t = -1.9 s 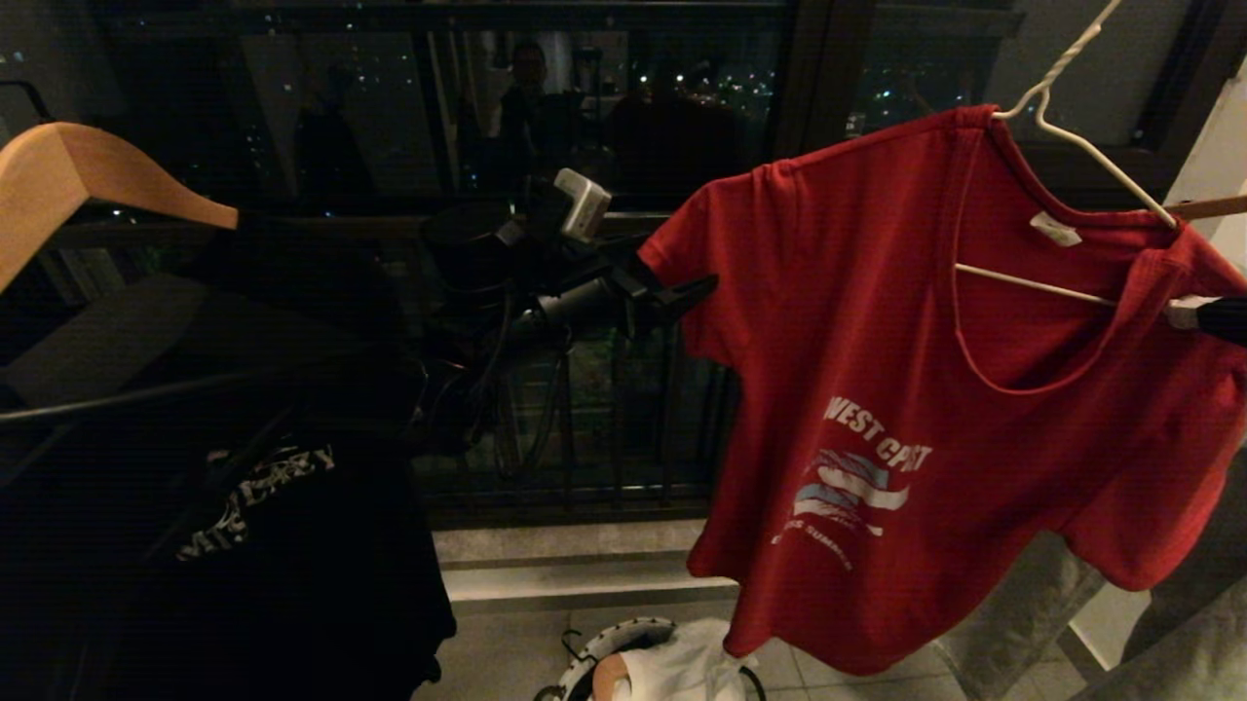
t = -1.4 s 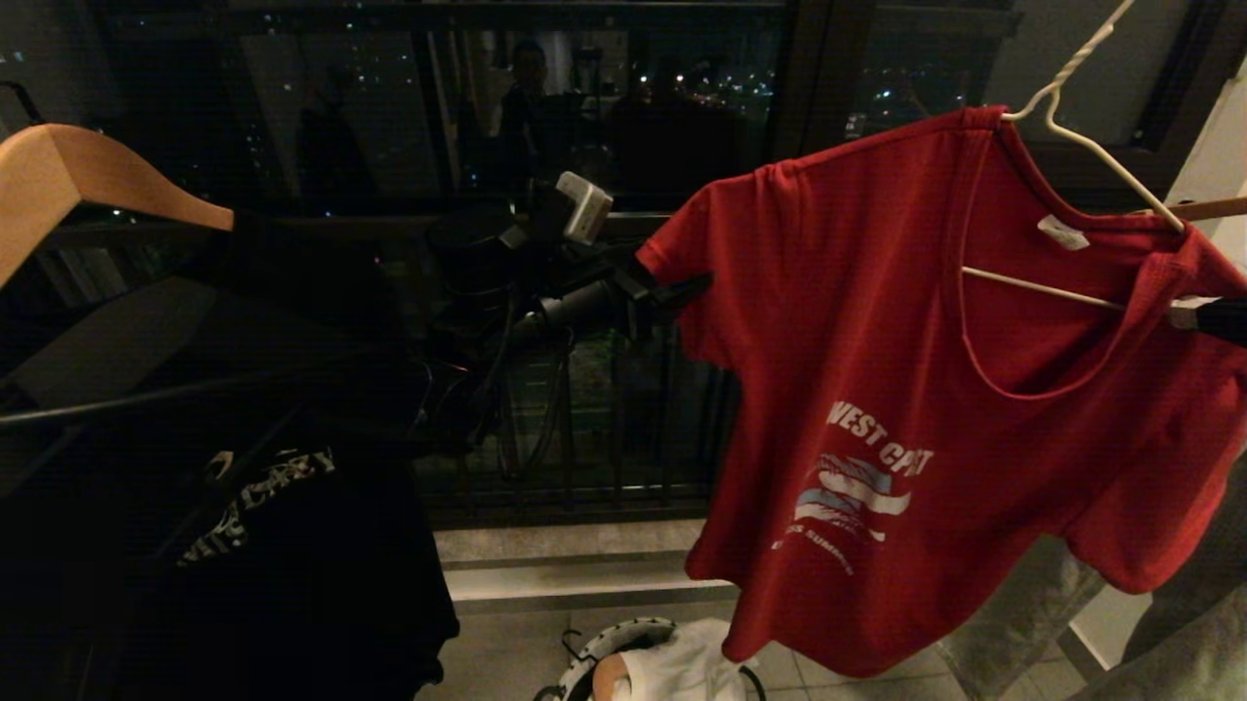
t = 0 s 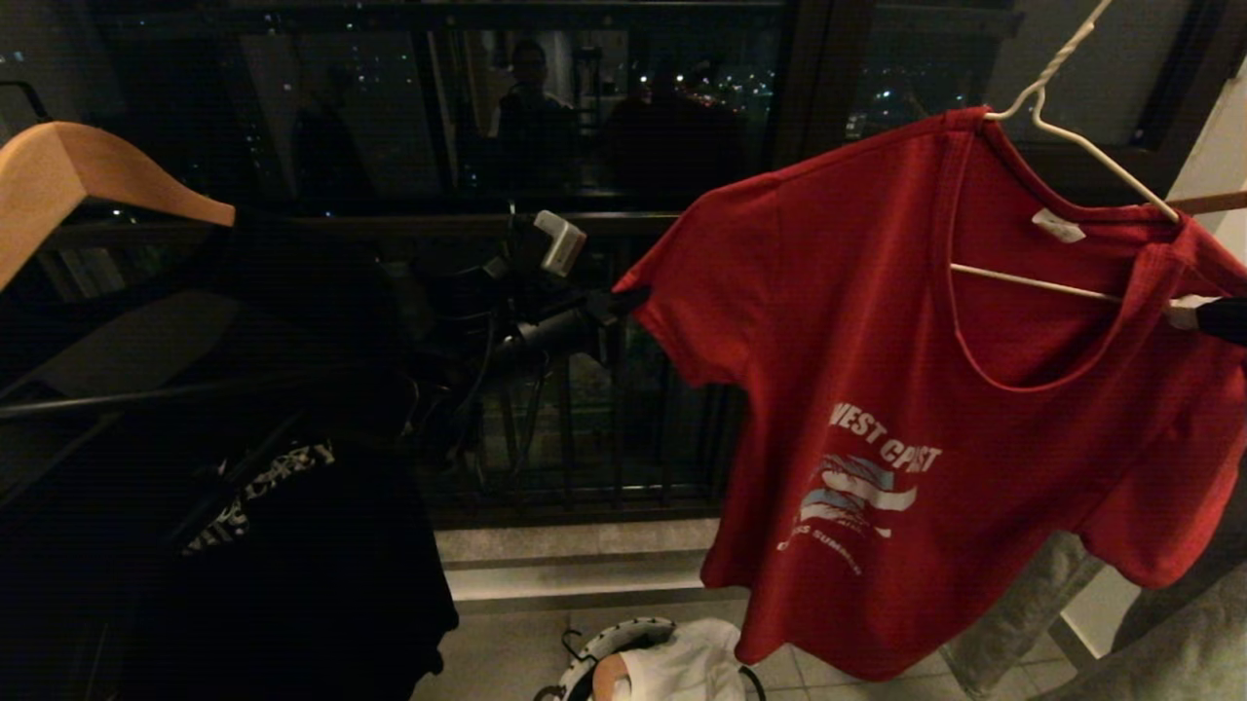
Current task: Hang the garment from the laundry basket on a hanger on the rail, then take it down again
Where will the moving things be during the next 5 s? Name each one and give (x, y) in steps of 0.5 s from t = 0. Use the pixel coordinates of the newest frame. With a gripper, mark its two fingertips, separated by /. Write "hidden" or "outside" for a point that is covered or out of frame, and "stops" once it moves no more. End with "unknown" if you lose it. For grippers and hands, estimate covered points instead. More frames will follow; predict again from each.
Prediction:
red printed T-shirt: (935, 378) (932, 384) (929, 390) (924, 395) (929, 401) (928, 407) (926, 410) (924, 408) (924, 404) (938, 411) (950, 417)
white wire hanger: (1037, 201) (1028, 200) (1020, 199) (1010, 199) (1009, 199) (1002, 197) (995, 195) (1001, 197) (1018, 203) (1042, 207) (1053, 209)
robot's left gripper: (662, 292)/(665, 294) (651, 318)/(653, 319) (642, 334)/(644, 335) (638, 336)/(640, 338) (637, 351)/(639, 353) (634, 371)/(636, 372) (632, 382)/(635, 384) (631, 377)/(633, 379) (613, 358)/(645, 381) (585, 392)/(621, 418) (561, 442)/(563, 444)
robot's right gripper: (1186, 323)/(1188, 322) (1187, 323)/(1189, 322) (1191, 320)/(1193, 319) (1189, 331)/(1191, 330) (1188, 350)/(1189, 349) (1191, 348)/(1193, 346) (1192, 346)/(1194, 345) (1192, 346)/(1194, 345) (1195, 345)/(1196, 344) (1200, 347)/(1202, 345) (1223, 349)/(1224, 348)

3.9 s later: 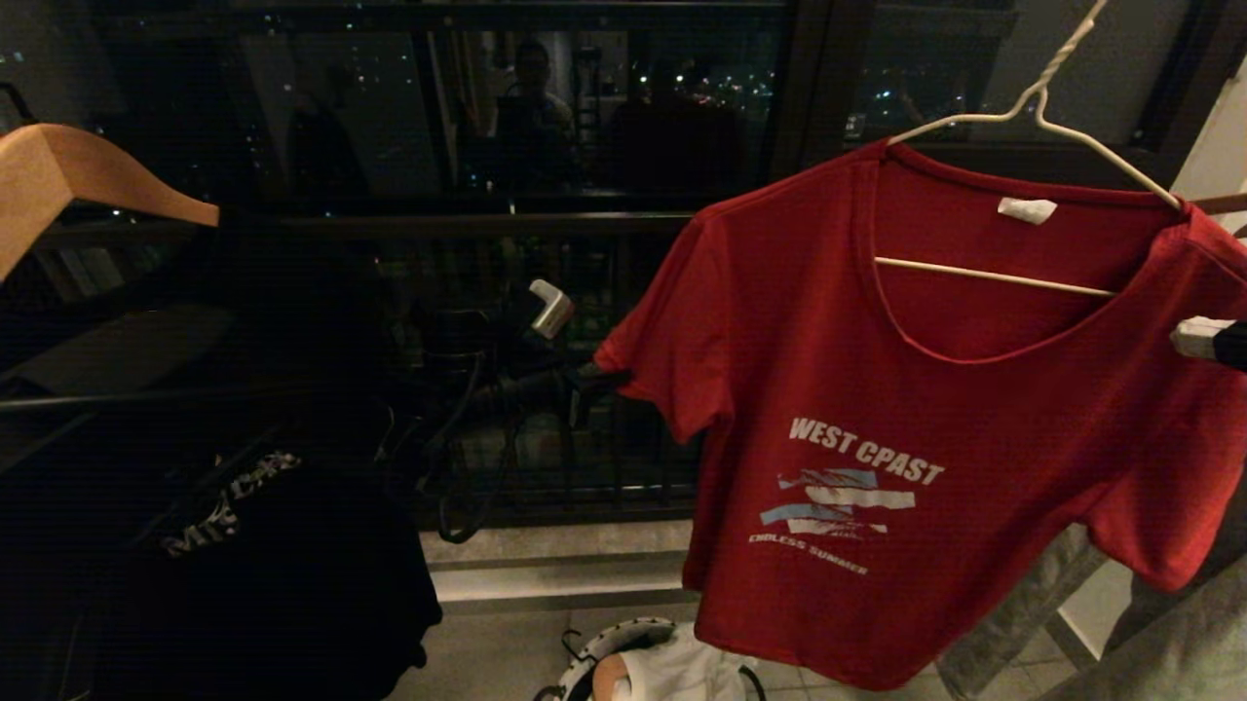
red printed T-shirt: (922, 403) (936, 410) (950, 417) (955, 417) (962, 418) (970, 421) (980, 426) (1000, 432) (1007, 434) (996, 440) (975, 445)
white wire hanger: (1015, 203) (1039, 207) (1056, 210) (1030, 206) (1009, 203) (1001, 204) (1011, 207) (1034, 213) (1029, 213) (997, 208) (988, 204)
robot's left gripper: (616, 359)/(646, 380) (588, 386)/(628, 415) (568, 434)/(571, 436) (505, 450)/(508, 452) (401, 419)/(404, 421) (159, 428)/(164, 429) (5, 556)/(11, 557) outside outside outside outside
robot's right gripper: (1195, 345)/(1196, 344) (1199, 346)/(1200, 345) (1218, 347)/(1220, 345) outside outside outside outside outside outside outside outside

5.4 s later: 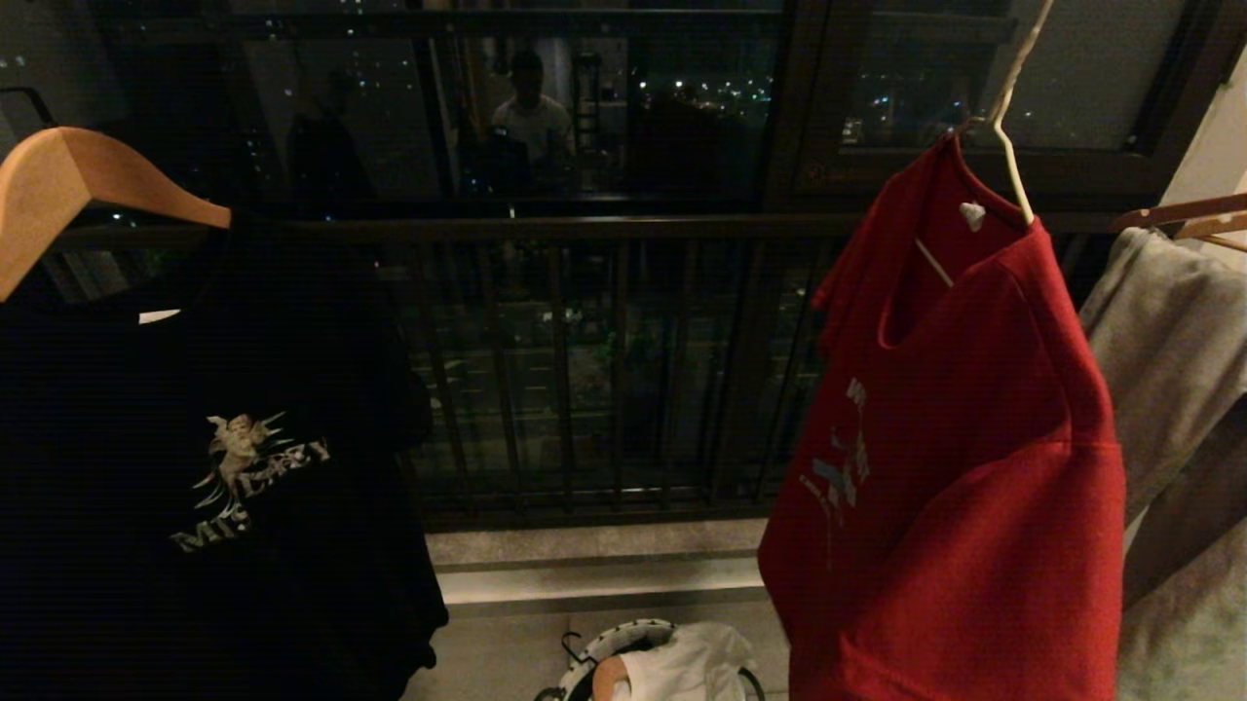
red printed T-shirt: (959, 448) (946, 457) (934, 465) (908, 474) (861, 466) (839, 428) (847, 427) (856, 435) (865, 442) (871, 448) (860, 446)
white wire hanger: (980, 201) (990, 201) (1000, 201) (1001, 199) (979, 193) (959, 187) (962, 187) (975, 189) (987, 191) (994, 192) (976, 190)

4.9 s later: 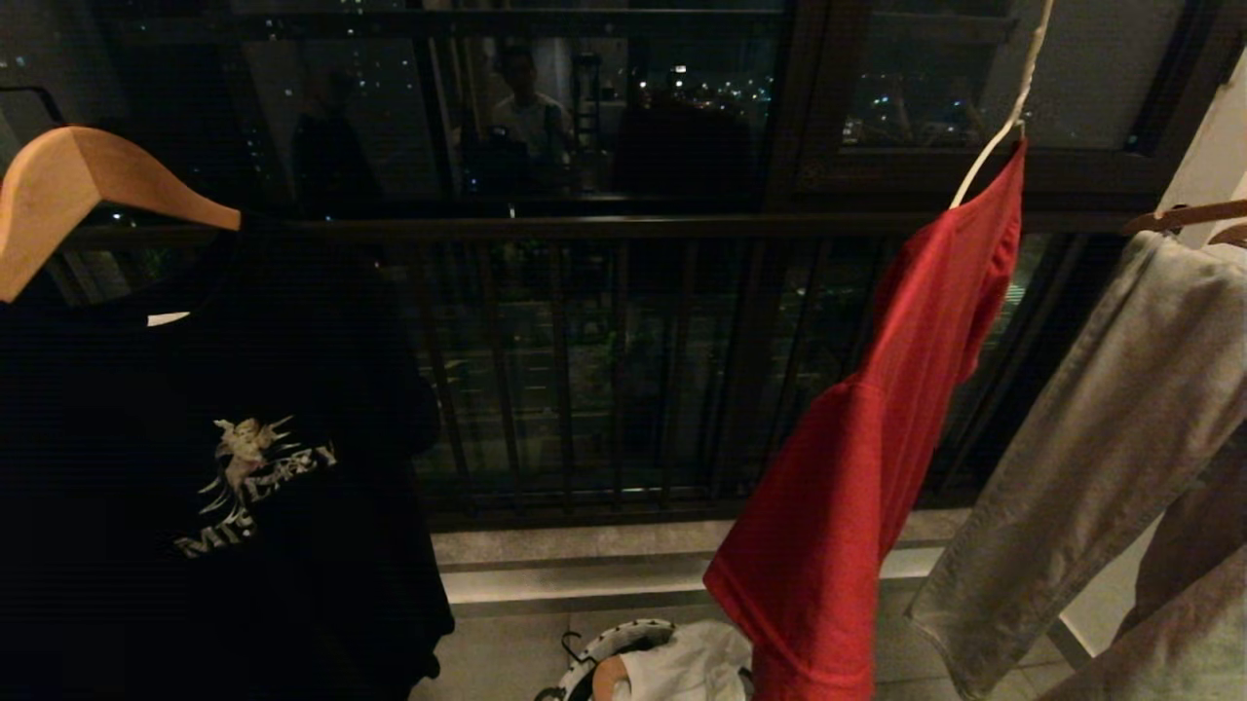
red printed T-shirt: (865, 450) (846, 436) (848, 440) (864, 452) (874, 456) (869, 451) (854, 442) (846, 439) (850, 444) (912, 460) (970, 457)
white wire hanger: (980, 191) (965, 187) (966, 189) (987, 192) (1000, 194) (994, 193) (977, 189) (969, 188) (976, 191) (1010, 202) (1026, 209)
robot's right gripper: outside outside outside (1243, 133)/(1244, 133) (1132, 109)/(1134, 109) (1133, 145)/(1185, 146) (1006, 153)/(1141, 142) (938, 165)/(1101, 143) (961, 175)/(1138, 149) (1019, 165)/(1209, 137) (992, 169)/(1168, 146)

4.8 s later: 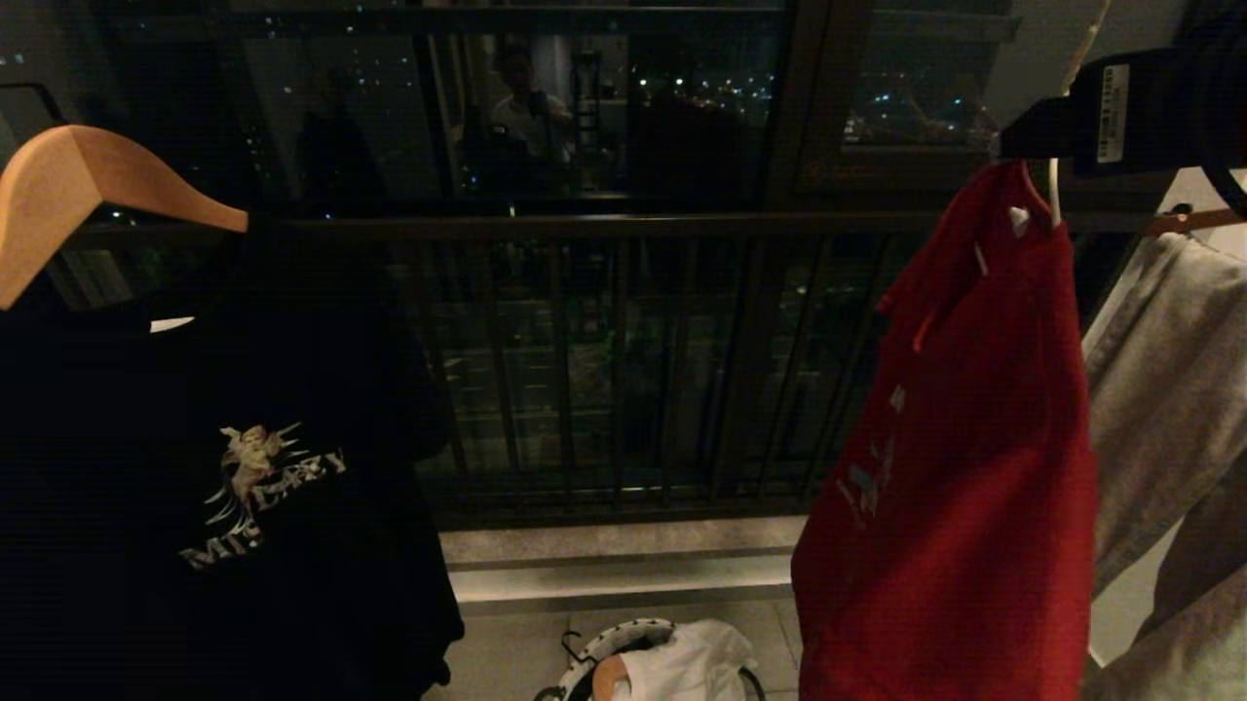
red printed T-shirt: (961, 463) (984, 448) (986, 417) (971, 405) (962, 406) (969, 410) (982, 419) (984, 424) (982, 423) (1007, 428) (1026, 434)
white wire hanger: (1029, 210) (1021, 208) (1000, 201) (992, 199) (1001, 201) (1017, 206) (1034, 211) (1030, 211) (1009, 206) stops
robot's right gripper: (1005, 166)/(1186, 141) (977, 134)/(1144, 113) (921, 155)/(1069, 136) (911, 152)/(1056, 135) (913, 153)/(1057, 141) (916, 153)/(1060, 143) (927, 147)/(1074, 137) (947, 145)/(1073, 139) (1009, 140)/(1012, 140) (1009, 139)/(1012, 139) (1015, 124)/(1019, 124)

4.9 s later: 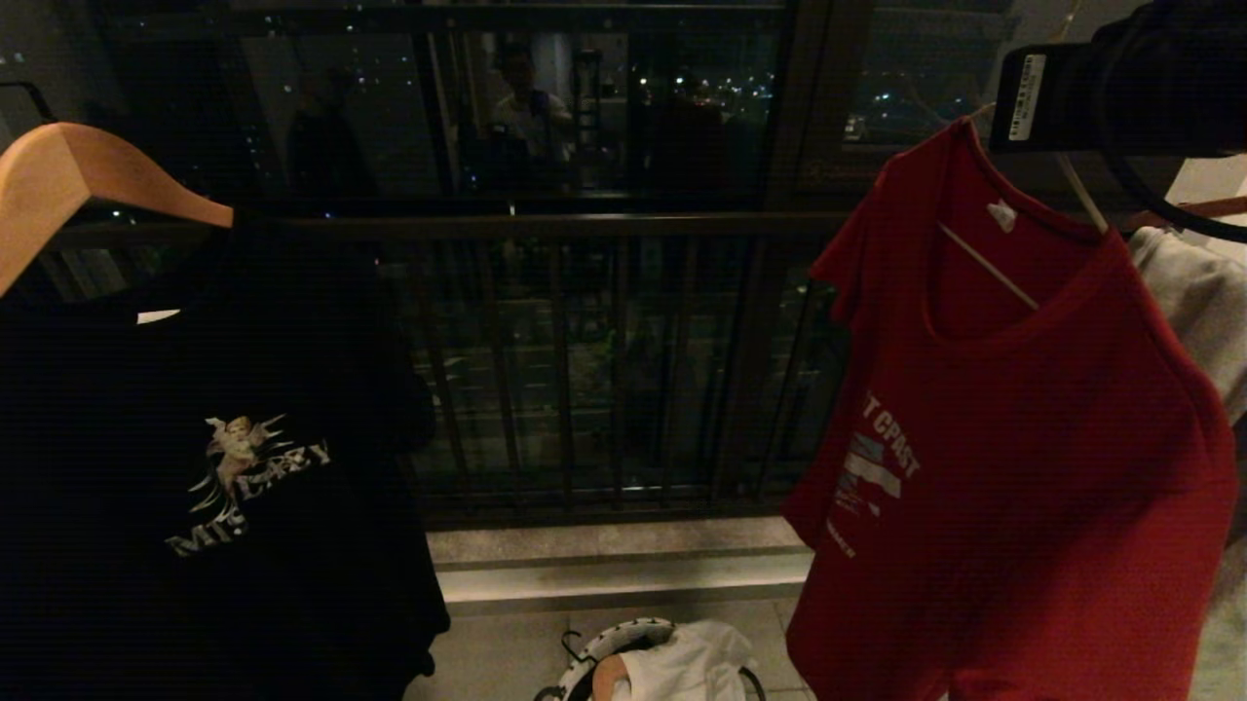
red printed T-shirt: (1025, 432) (1028, 439) (1031, 445) (1028, 440) (1020, 428) (1013, 415) (1025, 409) (1031, 419) (992, 486) (954, 554) (926, 604)
white wire hanger: (1009, 203) (1034, 198) (1058, 193) (1063, 185) (1055, 176) (1048, 167) (1085, 153) (1115, 155) (1071, 230) (1026, 305) (994, 360)
robot's right gripper: (1014, 131)/(1018, 131) (1024, 107)/(1028, 107) (1052, 90)/(1055, 90) (1059, 81)/(1063, 81) (1043, 88)/(1046, 89) (1043, 68)/(1046, 69) (1083, 37)/(1086, 38) (1136, 38)/(1140, 40) (1143, 122)/(1145, 123) (1063, 271)/(1064, 270) (919, 288)/(920, 287)

